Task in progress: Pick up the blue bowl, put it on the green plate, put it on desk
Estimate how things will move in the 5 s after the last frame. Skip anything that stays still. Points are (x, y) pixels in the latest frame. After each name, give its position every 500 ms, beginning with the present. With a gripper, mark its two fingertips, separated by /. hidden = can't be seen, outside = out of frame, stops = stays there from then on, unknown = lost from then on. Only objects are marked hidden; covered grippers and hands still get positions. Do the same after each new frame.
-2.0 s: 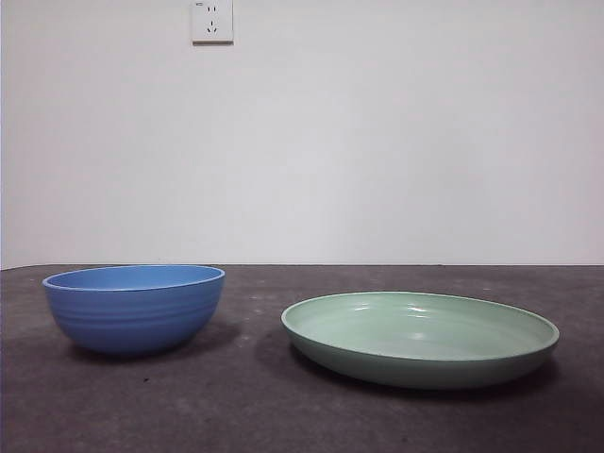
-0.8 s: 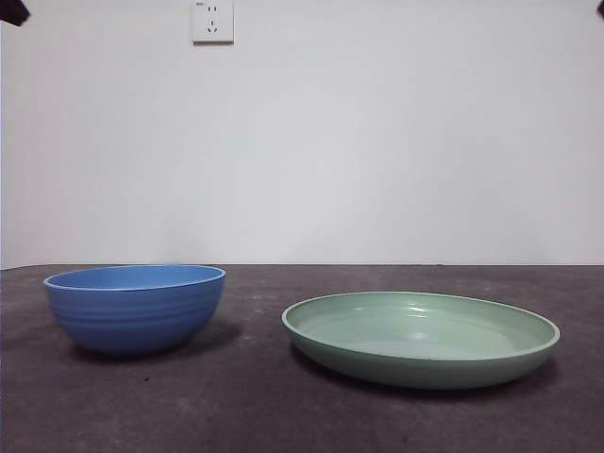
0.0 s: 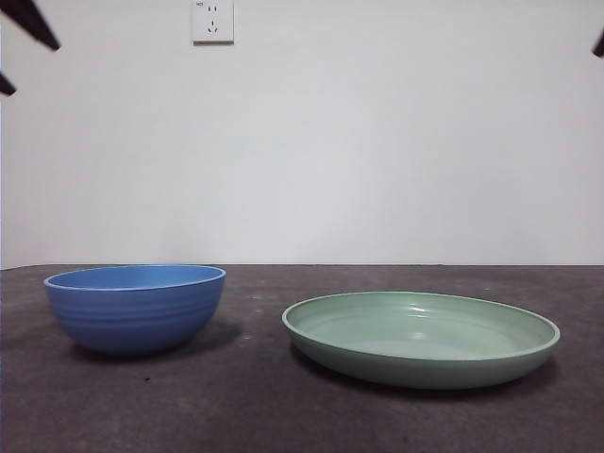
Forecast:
blue bowl: (134, 310) (134, 310) (134, 310) (134, 310) (133, 309) (146, 285) (256, 213) (379, 242) (412, 306) stops
left gripper: (13, 93)/(58, 48) (3, 103)/(79, 28) (7, 164)/(89, 91) (11, 266)/(103, 220) (34, 313)/(104, 288) (68, 276)/(83, 272) (181, 215)/(193, 209) (300, 242)/(311, 236) (326, 295)/(346, 286) (294, 250)/(355, 230) (203, 109)/(294, 93)
right gripper: (595, 54)/(602, 89) (569, 35)/(602, 94) stops

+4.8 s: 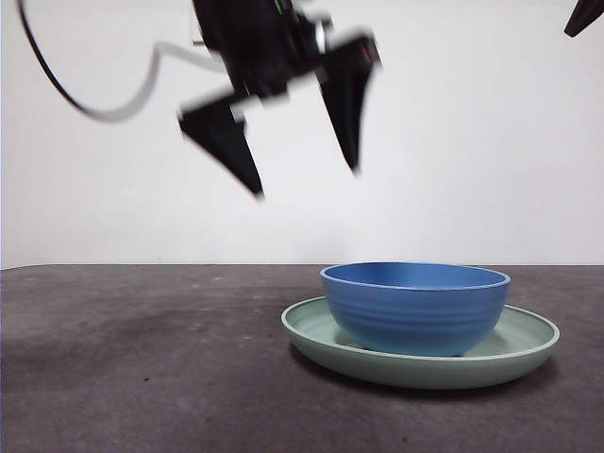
blue bowl: (415, 309) (415, 309) (415, 309) (415, 309) (415, 309) (415, 309) (413, 307) (355, 282) (281, 265) (264, 305) (263, 312)
green plate: (420, 340) (420, 340) (420, 340) (420, 340) (420, 340) (420, 340) (417, 340) (358, 317) (283, 299) (264, 339) (262, 346)
left gripper: (261, 197)/(356, 171) (134, 6)/(222, 0) outside outside outside outside outside outside outside outside outside
right gripper: (569, 35)/(602, 94) (569, 36)/(602, 95) (558, 62)/(602, 119) (544, 124)/(602, 174) (524, 278)/(599, 311) (520, 334)/(564, 350) (513, 334)/(532, 339) (459, 301)/(475, 304) (391, 287)/(405, 290) (372, 327)/(398, 333) (378, 236)/(441, 260)

